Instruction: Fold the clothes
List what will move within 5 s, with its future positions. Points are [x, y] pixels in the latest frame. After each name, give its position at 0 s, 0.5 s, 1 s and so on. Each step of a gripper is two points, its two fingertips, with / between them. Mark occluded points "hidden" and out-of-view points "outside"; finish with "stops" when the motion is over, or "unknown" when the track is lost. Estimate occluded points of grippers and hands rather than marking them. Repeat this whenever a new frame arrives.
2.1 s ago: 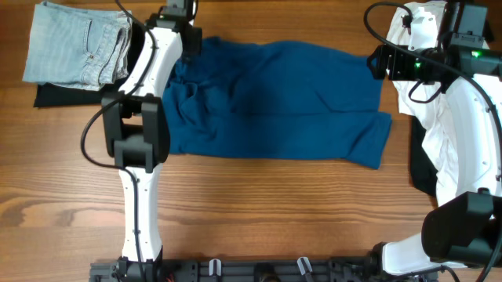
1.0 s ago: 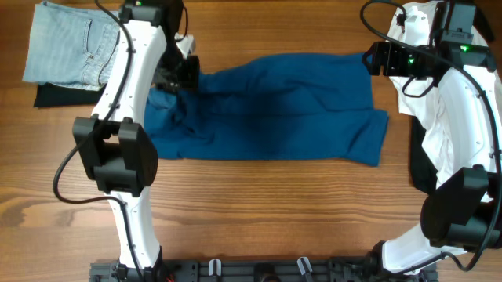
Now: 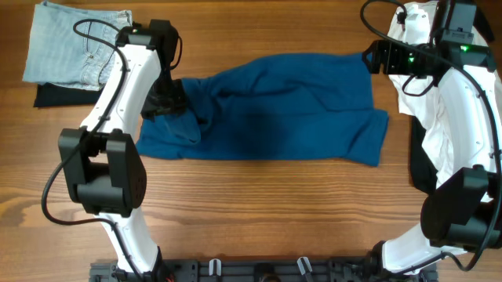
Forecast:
blue shirt: [267, 112] [255, 113] [243, 115] [241, 114] [244, 113] [246, 111] [247, 109] [247, 106] [248, 112] [249, 118] [251, 117]
robot's left gripper: [157, 120]/[176, 116] [150, 117]/[150, 117] [89, 74]/[129, 66] [134, 90]/[167, 81] [149, 72]/[149, 72] [180, 29]/[180, 29] [179, 32]/[179, 32] [170, 32]/[170, 32] [148, 47]/[148, 47] [167, 101]/[167, 101] [142, 104]/[182, 101]
robot's right gripper: [364, 56]/[397, 57] [364, 55]/[397, 56] [364, 55]/[398, 56] [364, 55]/[398, 56] [364, 52]/[397, 53] [352, 40]/[380, 41] [330, 53]/[346, 53] [341, 39]/[341, 39] [391, 45]/[391, 45] [381, 95]/[383, 95] [367, 94]/[394, 98]

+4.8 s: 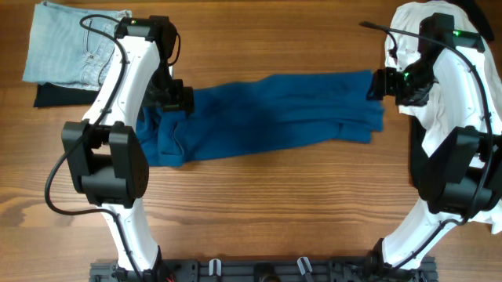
blue shirt: [253, 117] [250, 117] [259, 117] [260, 118] [253, 121] [251, 121] [251, 121] [248, 120] [243, 118] [239, 116] [247, 111]
robot's left gripper: [147, 119]/[187, 117] [126, 77]/[168, 71] [125, 78]/[167, 71] [125, 78]/[167, 71] [125, 77]/[167, 71] [126, 76]/[167, 70] [126, 76]/[167, 70] [154, 108]/[191, 105] [195, 122]/[221, 127] [182, 114]/[183, 114] [210, 89]/[211, 89]
robot's right gripper: [368, 97]/[395, 102] [356, 112]/[381, 114] [345, 117]/[346, 118] [381, 86]/[382, 86] [276, 104]/[305, 97] [295, 100]/[313, 97] [268, 75]/[274, 73] [291, 75]/[324, 72] [295, 76]/[328, 73] [309, 83]/[309, 83] [294, 110]/[294, 110]

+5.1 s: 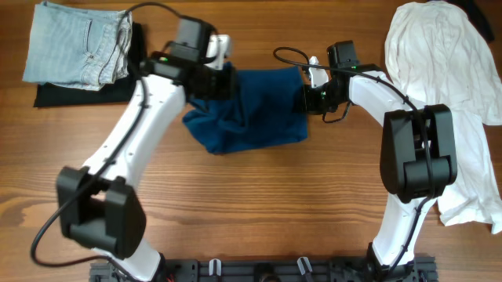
blue shirt: [251, 110] [260, 111] [257, 110] [257, 109] [263, 109] [263, 109] [263, 110] [264, 111] [265, 111] stops
robot's left gripper: [233, 86]/[234, 86] [270, 86]/[304, 89] [223, 48]/[262, 48] [155, 70]/[194, 57] [142, 75]/[182, 60] [126, 76]/[165, 59] [126, 76]/[165, 59] [126, 76]/[165, 59] [126, 78]/[165, 61] [158, 97]/[195, 84] [248, 100]/[259, 102]
robot's right gripper: [293, 109]/[293, 109] [290, 105]/[290, 105] [294, 64]/[310, 63] [287, 78]/[288, 78] [283, 77]/[306, 65] [252, 102]/[264, 87] [259, 90]/[275, 75] [268, 94]/[268, 94] [297, 112]/[317, 108] [295, 112]/[317, 115] [323, 49]/[361, 51]

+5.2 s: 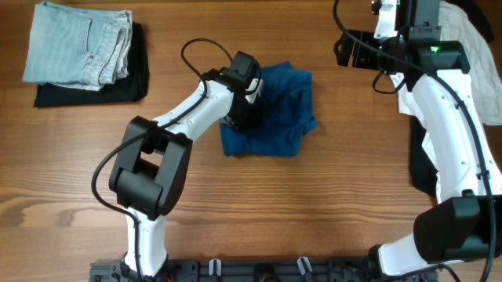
blue shirt: [269, 110] [252, 105] [235, 99] [213, 90] [169, 67] [125, 43] [43, 35] [64, 43] [77, 45] [82, 45] [82, 46]
robot's left gripper: [255, 126]/[255, 126] [181, 92]/[208, 103] [248, 99]/[274, 123] [244, 100]/[256, 113] [218, 98]/[220, 100] [126, 9]/[130, 11] [35, 2]/[39, 4] [83, 29]/[102, 39] outside [80, 34]/[114, 29] outside
robot's right gripper: [336, 47]/[374, 52] [335, 47]/[373, 52] [335, 44]/[373, 49] [335, 44]/[373, 49] [335, 43]/[373, 48] [336, 43]/[373, 48] [335, 45]/[373, 50] [335, 42]/[372, 47] [335, 42]/[372, 48] [335, 42]/[372, 49] [363, 8]/[414, 1]

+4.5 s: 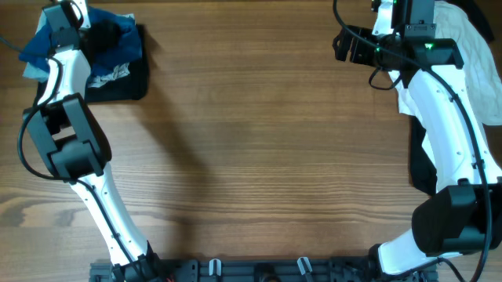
robot's left gripper: [80, 34]/[114, 29] outside outside outside outside outside outside outside [3, 32]/[73, 28] [93, 133]/[139, 127] [98, 142]/[143, 138]
robot's right gripper: [335, 42]/[372, 49] [363, 8]/[414, 1] [367, 26]/[419, 18] [347, 118]/[393, 103] [350, 147]/[392, 141] stops

